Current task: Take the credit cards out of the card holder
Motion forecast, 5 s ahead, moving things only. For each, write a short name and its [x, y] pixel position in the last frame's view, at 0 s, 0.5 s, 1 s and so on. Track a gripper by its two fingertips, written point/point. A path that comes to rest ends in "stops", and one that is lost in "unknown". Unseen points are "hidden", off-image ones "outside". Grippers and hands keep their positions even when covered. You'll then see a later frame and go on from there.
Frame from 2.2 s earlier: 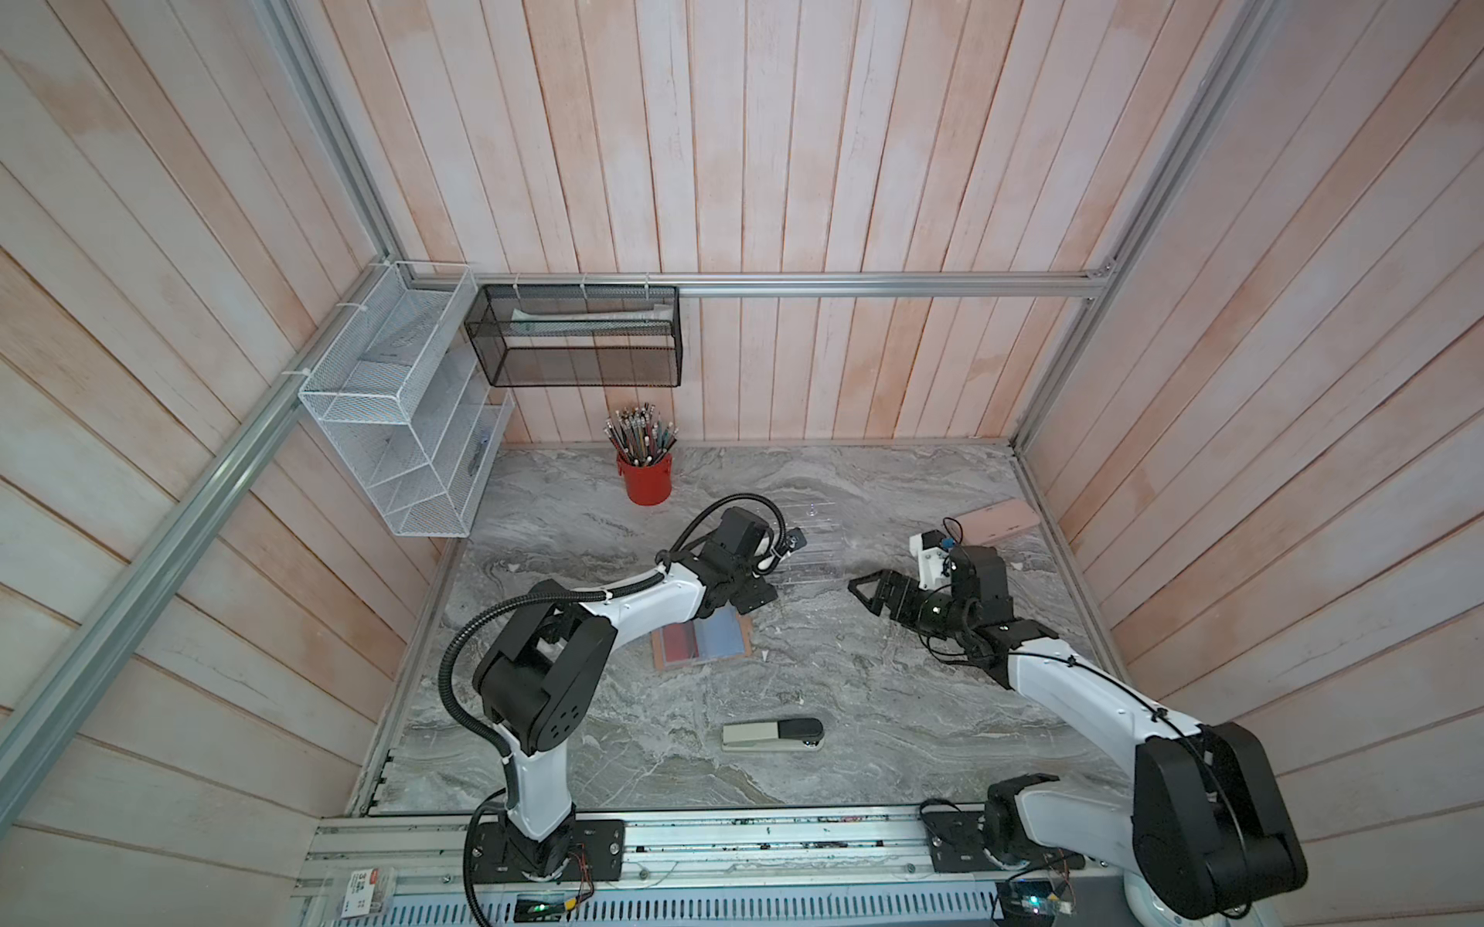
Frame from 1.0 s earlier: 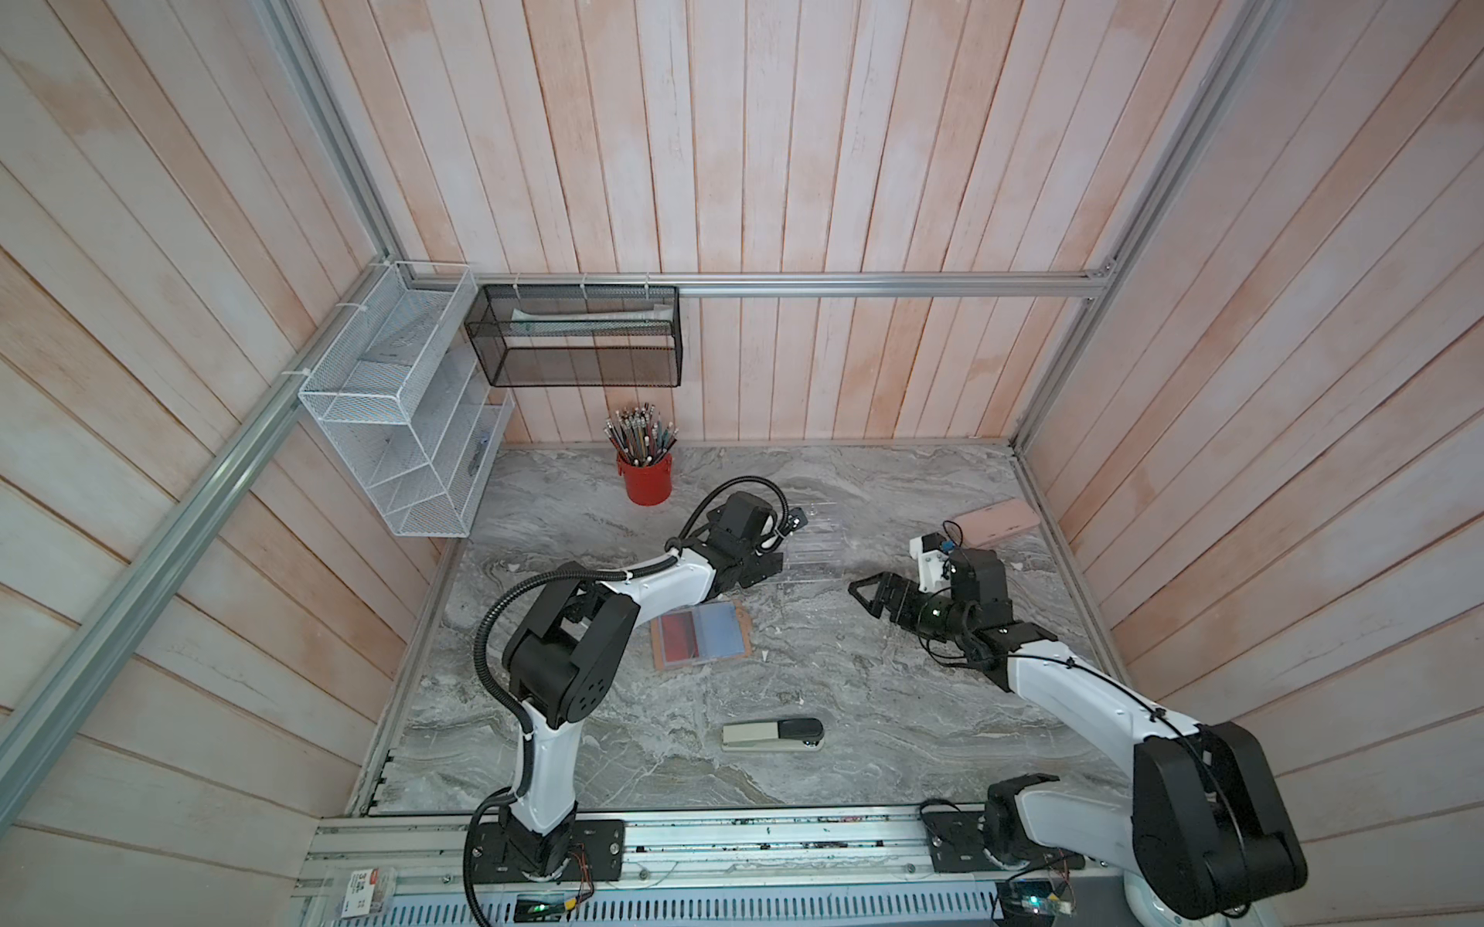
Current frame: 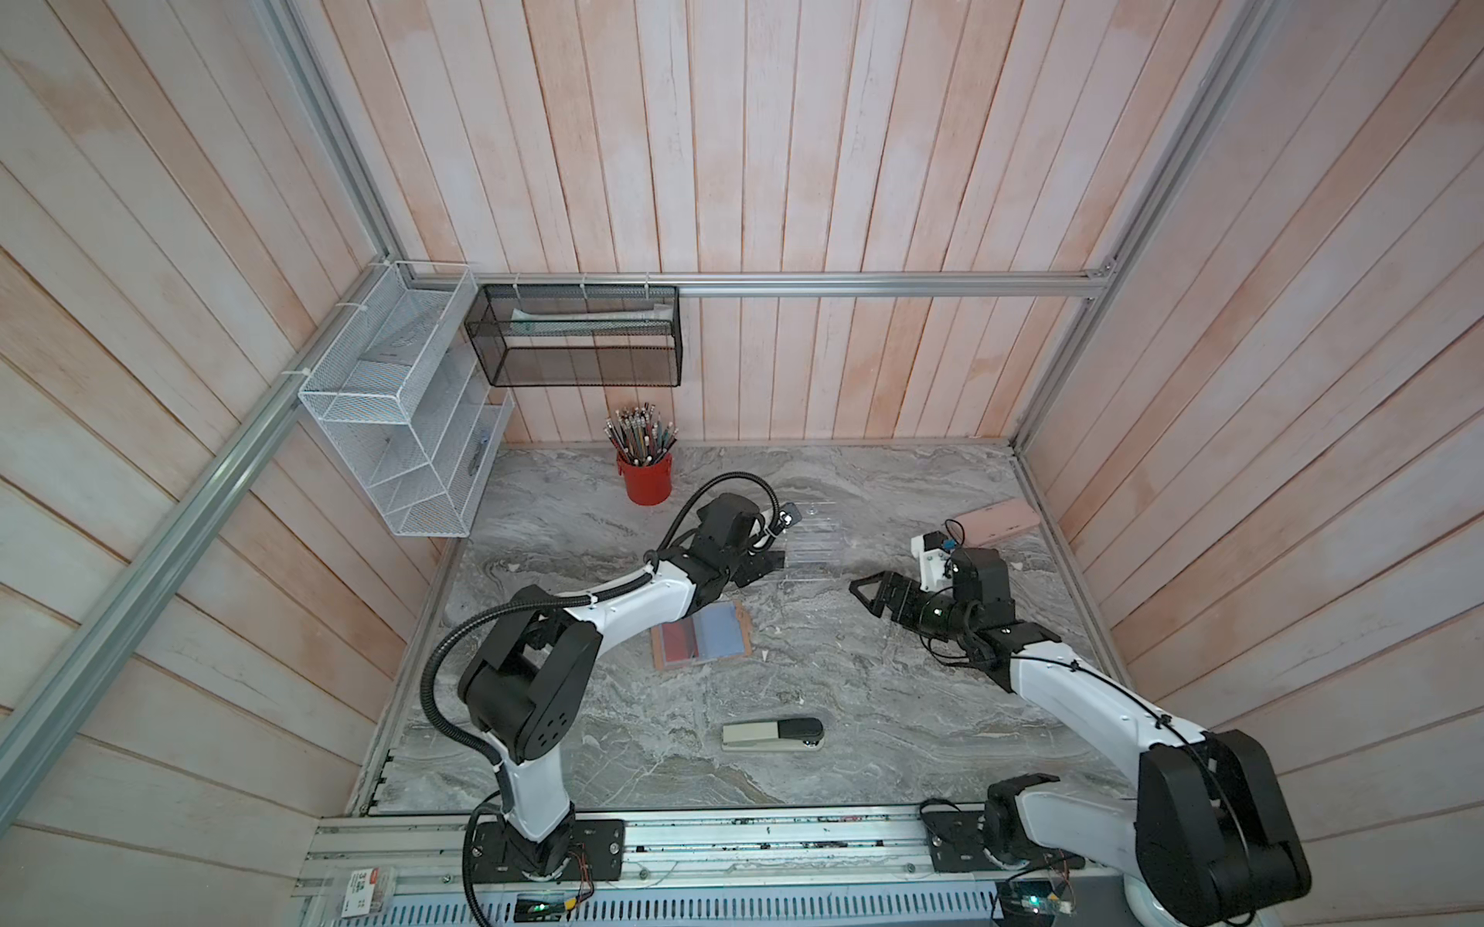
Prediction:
robot's left gripper: [733, 504]/[761, 551] [685, 477]/[736, 512] [629, 545]/[685, 542] [661, 619]/[694, 591] [663, 632]/[691, 598] stops
robot's right gripper: [853, 586]/[887, 602] [831, 580]/[873, 589] [758, 613]/[808, 601] [719, 626]/[768, 612] [694, 634]/[737, 620] [695, 646]/[735, 633] stops

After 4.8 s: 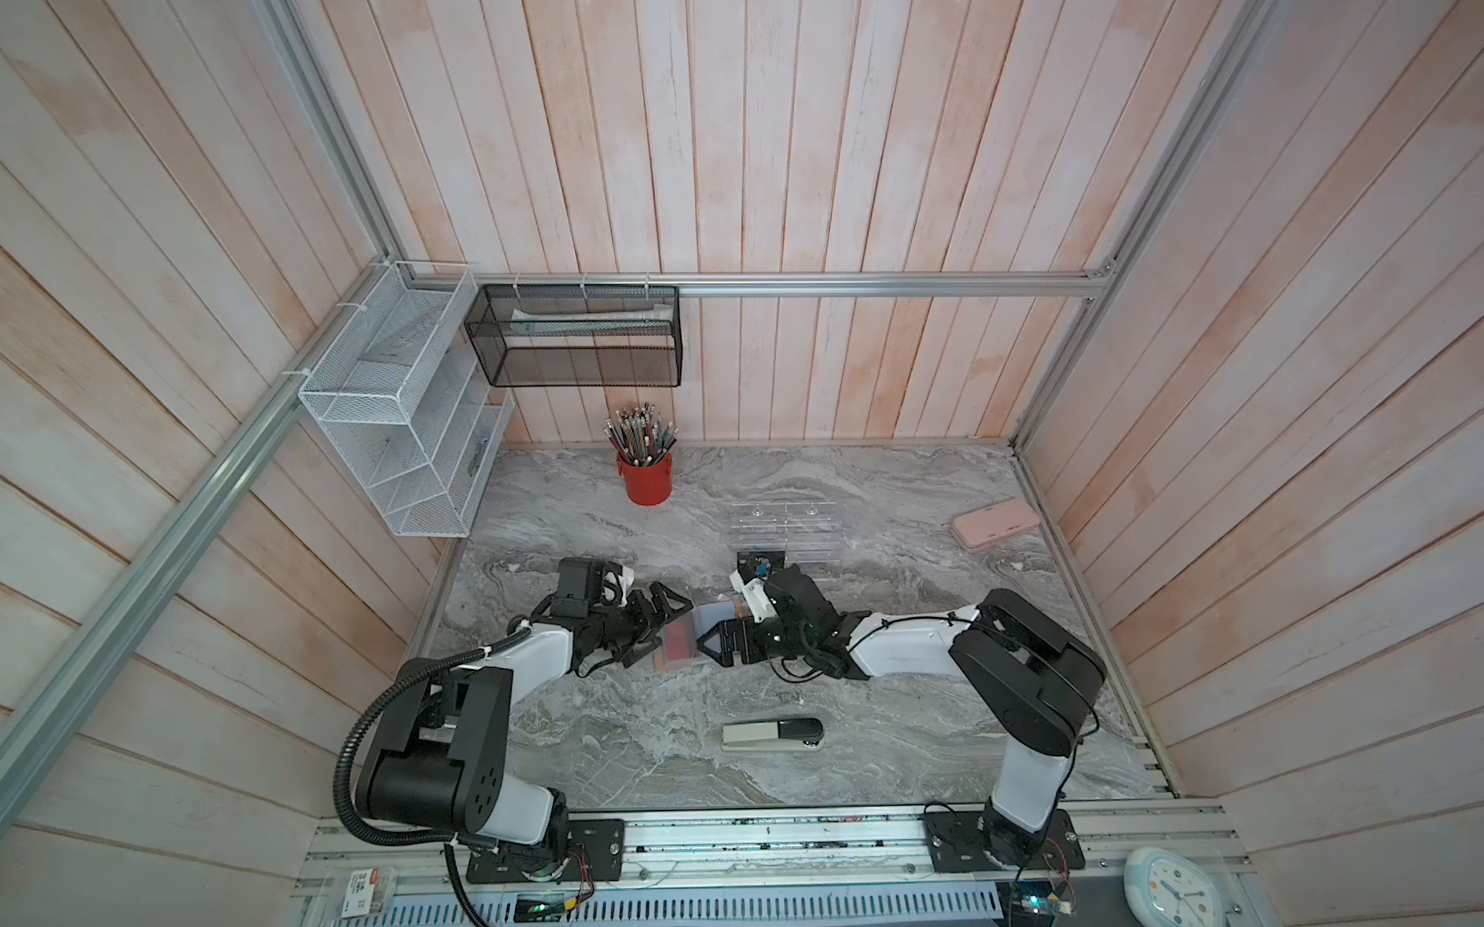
red credit card: [677, 637] [679, 635] [684, 630] [687, 628] [693, 628] [699, 626] [702, 626] stops
robot's right gripper: [698, 644]/[736, 637] [699, 644]/[736, 637] [701, 646]/[738, 638] [706, 644]/[746, 637] [709, 640]/[753, 635] [716, 637]/[761, 634] [720, 637]/[765, 635] [727, 626]/[773, 625] [697, 637]/[736, 632] [703, 638]/[734, 638] [710, 634]/[739, 638]

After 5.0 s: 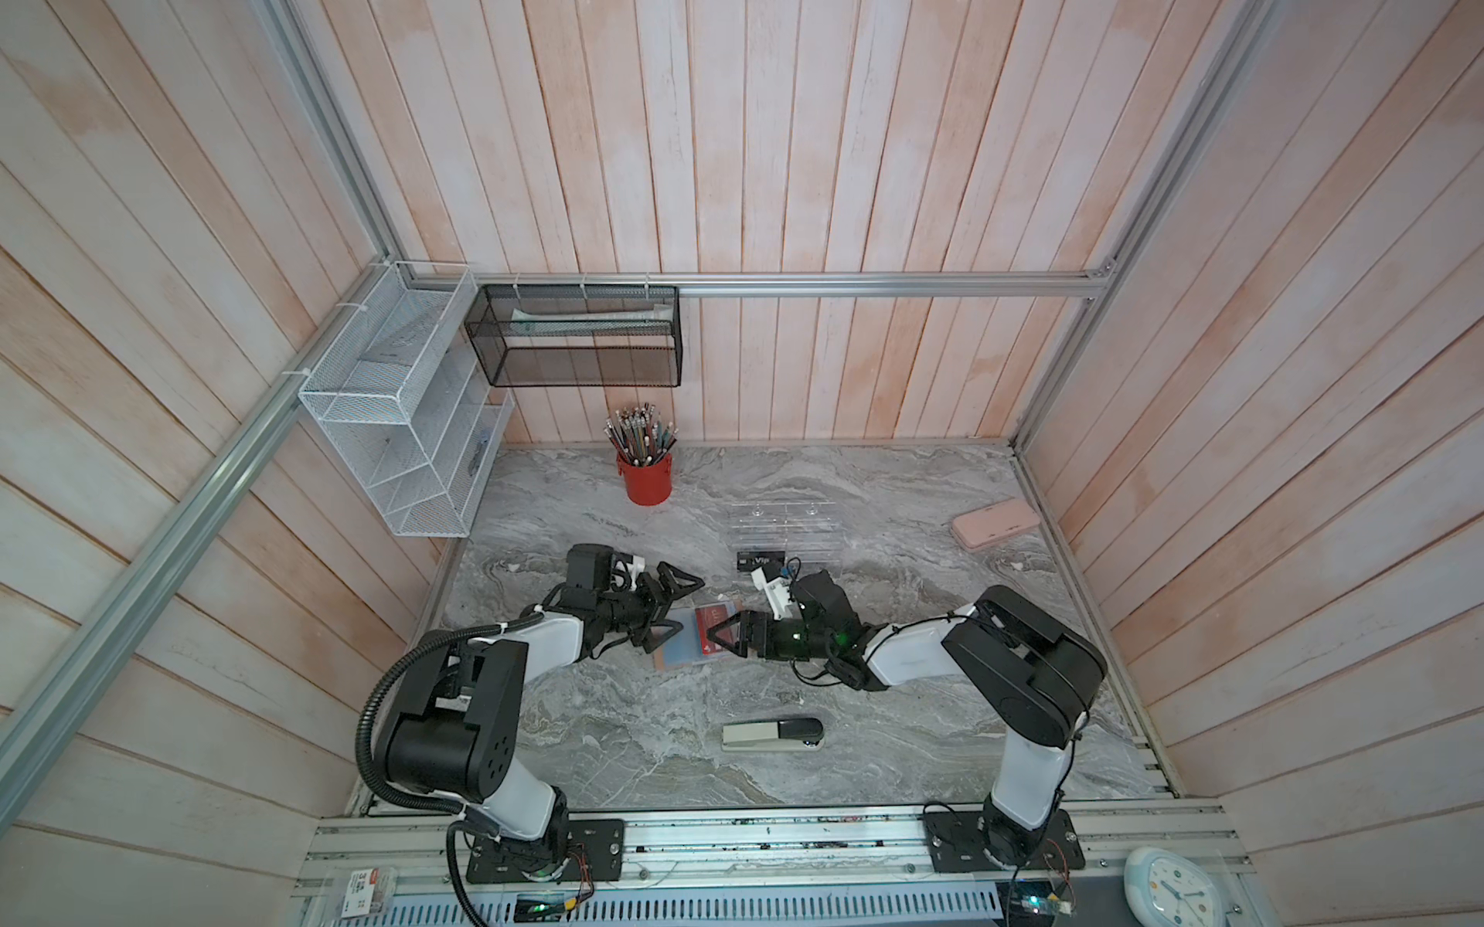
robot's left gripper: [682, 624]/[703, 584] [686, 618]/[706, 578] [687, 618]/[708, 578] [693, 621]/[713, 582] [697, 619]/[712, 590] [696, 627]/[709, 606] [695, 631]/[705, 618] [699, 632]/[704, 625] stops

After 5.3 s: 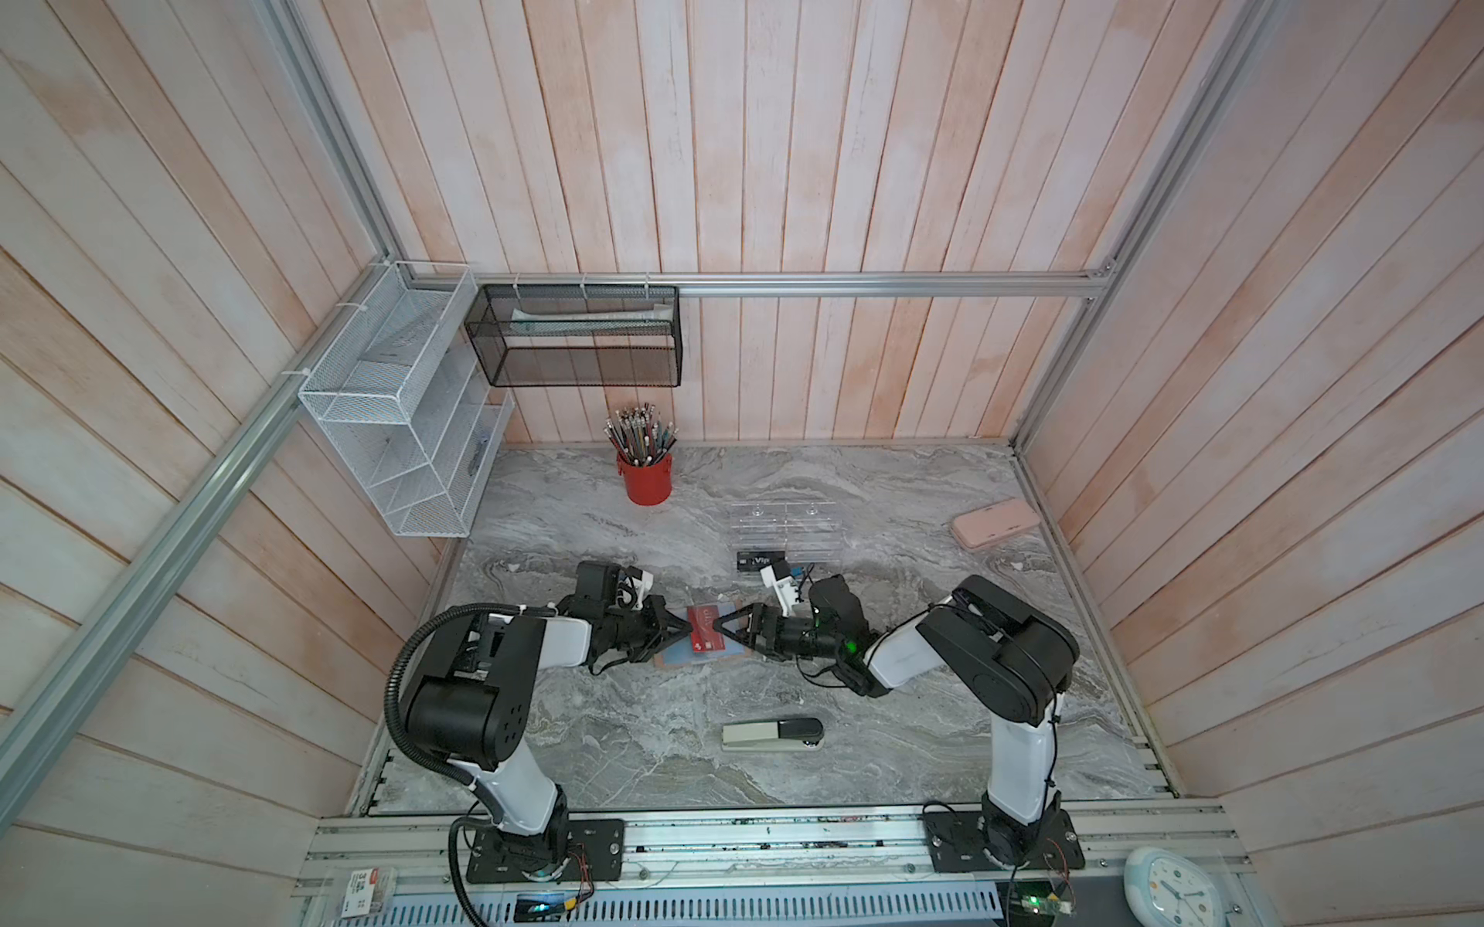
robot's left gripper: [691, 629]/[692, 629] [689, 631]/[690, 630] [692, 632]/[692, 631] [692, 631]/[692, 630] [686, 630]/[686, 629] [680, 633]/[680, 632] [677, 629]/[677, 629] [677, 613]/[678, 613] [682, 604]/[683, 604] [703, 576]/[704, 576] [721, 590]/[722, 590]
robot's right gripper: [715, 626]/[735, 637] [710, 625]/[733, 635] [697, 621]/[720, 631] [698, 618]/[722, 630] [699, 616]/[722, 629] [700, 616]/[722, 629] [701, 619]/[726, 629] [702, 609]/[735, 612] [751, 565]/[791, 563] [782, 574]/[825, 571] [794, 583]/[831, 572]

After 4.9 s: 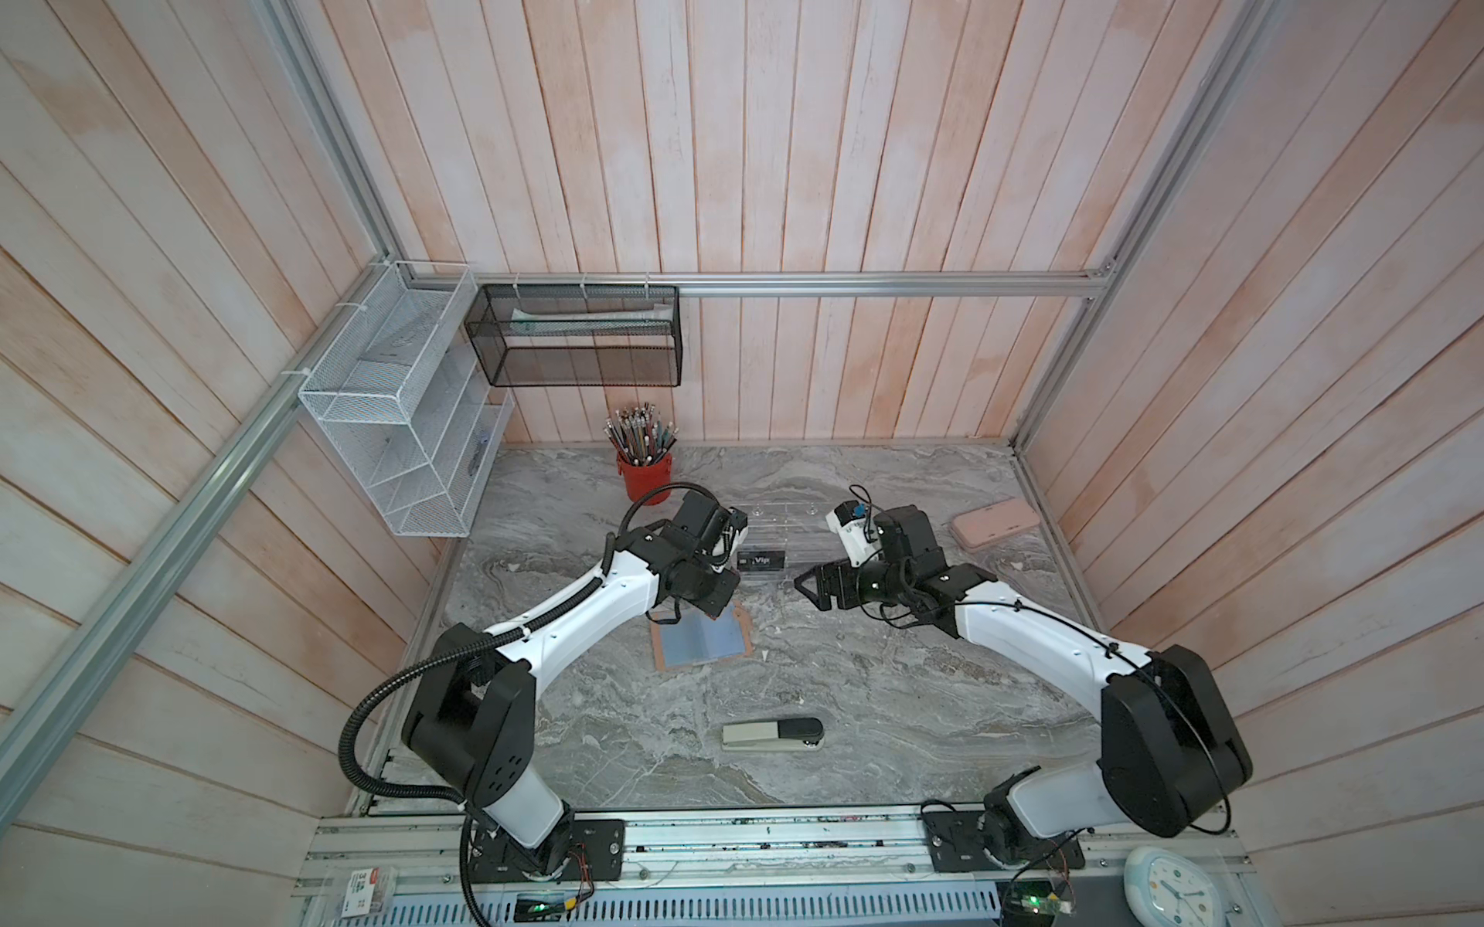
robot's left gripper: [719, 590]/[720, 590] [737, 558]/[738, 559] [755, 522]/[755, 523] [748, 515]/[749, 516] [757, 520]/[757, 521] [764, 519]/[765, 520] [762, 525]/[762, 526] [758, 529]/[758, 530] [758, 532]/[758, 533] [757, 526]/[757, 527] [759, 511]/[759, 512]

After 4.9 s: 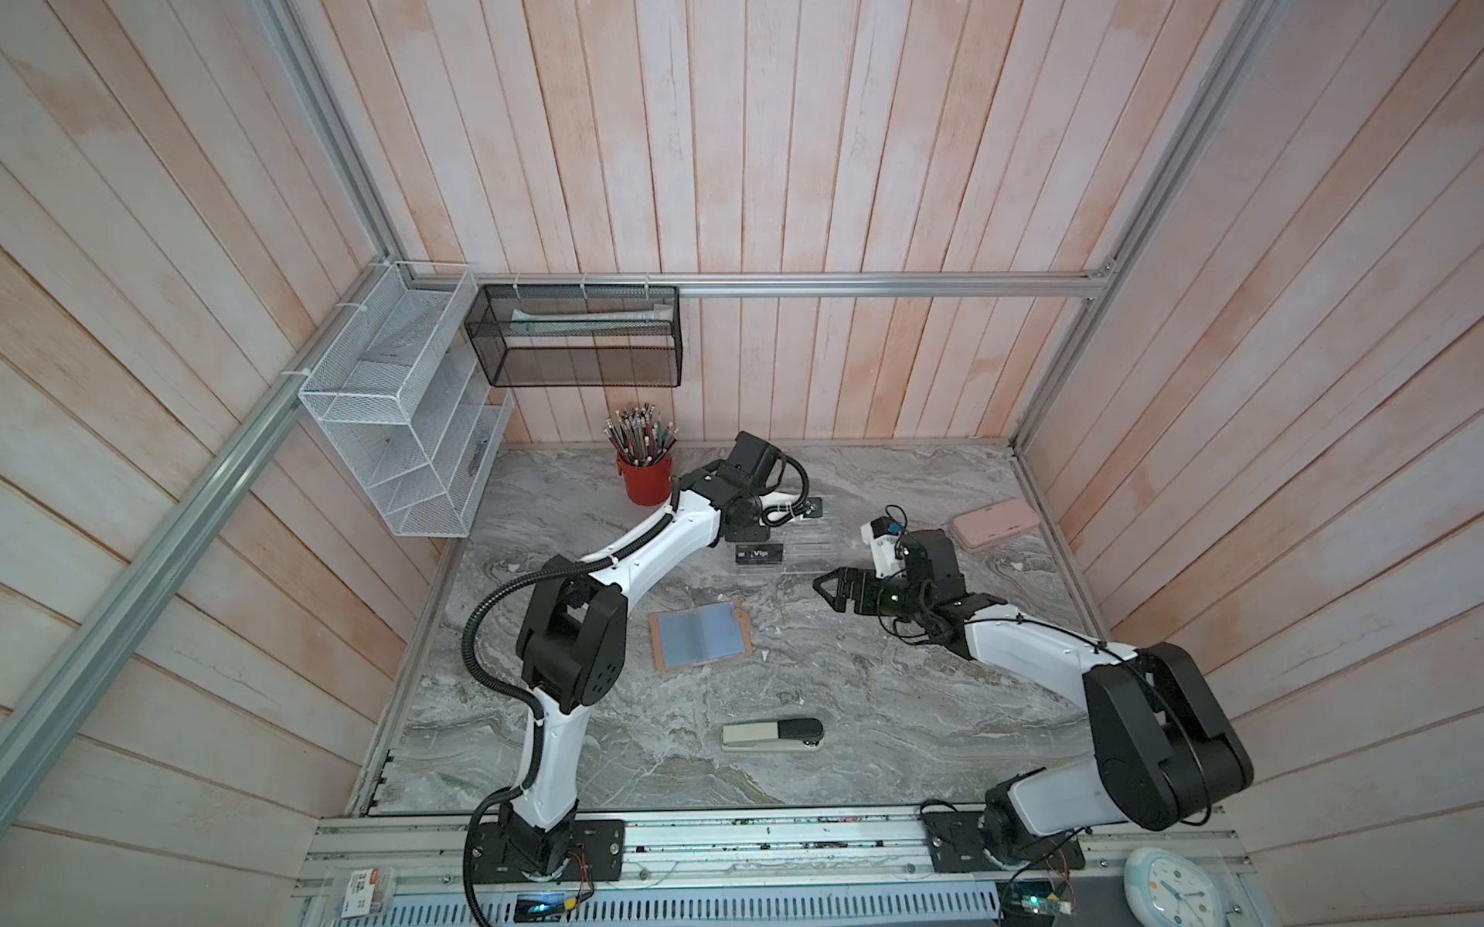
robot's left gripper: [759, 511]/[759, 512] [756, 518]/[756, 519] [755, 518]/[755, 519] [755, 524]/[755, 525] [759, 525]/[759, 526] [761, 519]/[761, 520] [760, 520]/[760, 523] [761, 508]/[761, 522] [761, 482]/[764, 536] [714, 454]/[750, 503] [674, 493]/[731, 517]
robot's right gripper: [815, 583]/[854, 586] [815, 585]/[854, 588] [815, 588]/[853, 592] [816, 583]/[854, 585] [816, 582]/[854, 584] [816, 582]/[854, 584] [816, 582]/[854, 584] [816, 581]/[853, 583] [817, 583]/[854, 585] [816, 527]/[864, 524] [779, 521]/[829, 503]

